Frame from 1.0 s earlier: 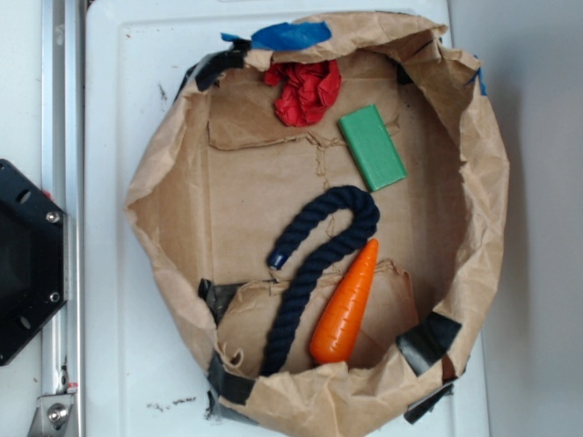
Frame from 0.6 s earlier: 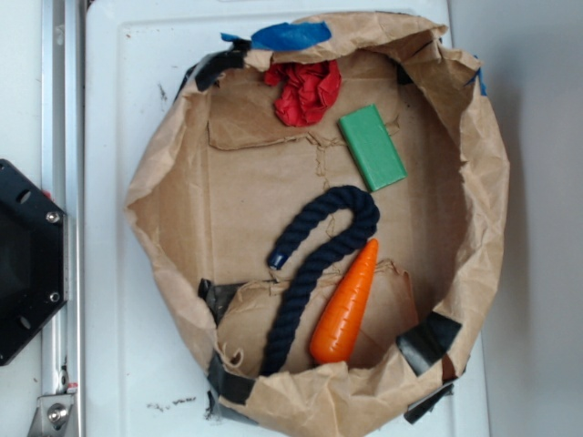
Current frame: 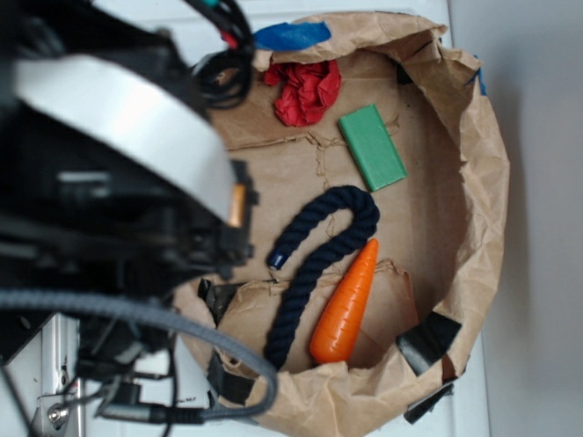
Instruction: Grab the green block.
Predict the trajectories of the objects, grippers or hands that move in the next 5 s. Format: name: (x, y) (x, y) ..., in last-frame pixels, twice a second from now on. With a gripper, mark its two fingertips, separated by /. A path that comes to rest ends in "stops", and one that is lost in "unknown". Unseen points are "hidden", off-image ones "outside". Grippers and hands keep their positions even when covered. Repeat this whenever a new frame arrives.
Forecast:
robot's right gripper: (167, 172)/(159, 304) (295, 174)/(249, 288) (307, 199)/(244, 312) (333, 172)/(276, 279) (337, 157)/(286, 243) (311, 166)/(266, 242) (338, 152)/(296, 222) (378, 100)/(329, 166) (379, 86)/(330, 151) (387, 122)/(335, 182) (399, 143)/(351, 203)

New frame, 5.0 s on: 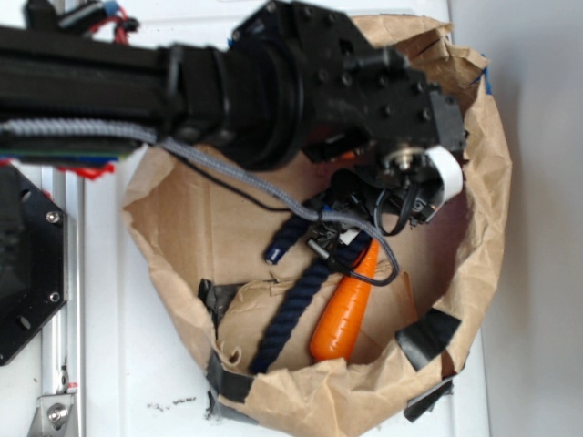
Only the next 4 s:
dark blue rope: (313, 261) (315, 258) (313, 258) (308, 262) (299, 267) (297, 270) (299, 271) (299, 271) (295, 276)
robot's right gripper: (399, 143)/(351, 203) (395, 150)/(355, 201) (393, 151)/(352, 203) (367, 159)/(315, 218) (341, 130)/(287, 189) (359, 112)/(304, 170) (358, 117)/(307, 170) (359, 127)/(318, 171) (345, 138)/(308, 182)

